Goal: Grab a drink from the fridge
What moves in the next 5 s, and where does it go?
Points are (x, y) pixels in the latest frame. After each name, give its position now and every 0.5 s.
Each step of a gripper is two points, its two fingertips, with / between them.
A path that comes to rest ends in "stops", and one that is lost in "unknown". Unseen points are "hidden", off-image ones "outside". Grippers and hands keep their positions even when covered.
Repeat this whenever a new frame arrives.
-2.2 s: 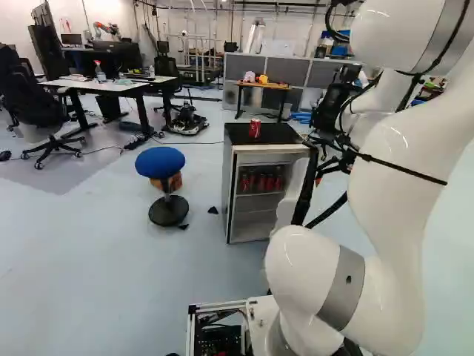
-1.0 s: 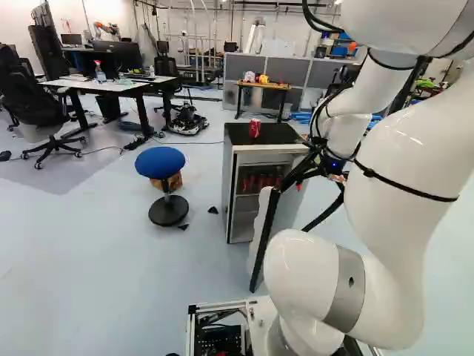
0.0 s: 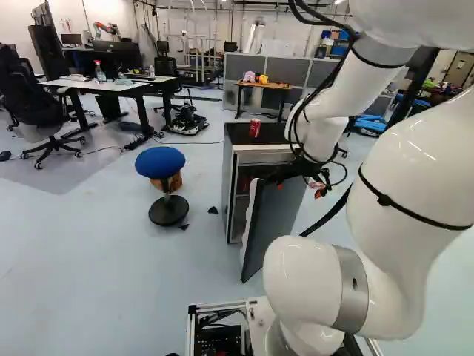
black mini fridge door: (274, 212) (272, 209) (270, 207) (269, 204) (269, 201) stops
robot's right gripper: (280, 188)/(313, 196) (267, 185)/(300, 189) (257, 178)/(287, 180) (252, 171)/(281, 172) (250, 166)/(278, 167) (249, 163)/(276, 163) (249, 163)/(276, 164) (248, 165)/(276, 166) (248, 162)/(275, 162) stops

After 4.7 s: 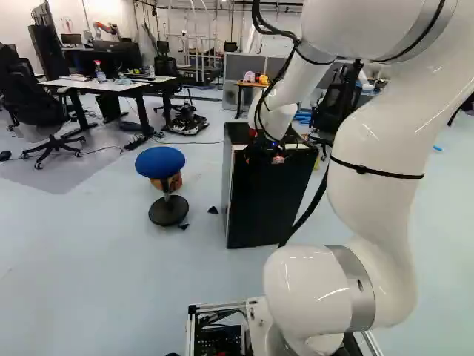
robot's right gripper: (248, 159)/(274, 159) (247, 163)/(275, 163) (244, 161)/(272, 161) (242, 154)/(269, 153) (241, 145)/(268, 144) (242, 135)/(268, 135) (244, 127)/(270, 127) (246, 125)/(270, 126) (245, 125)/(268, 125) stops

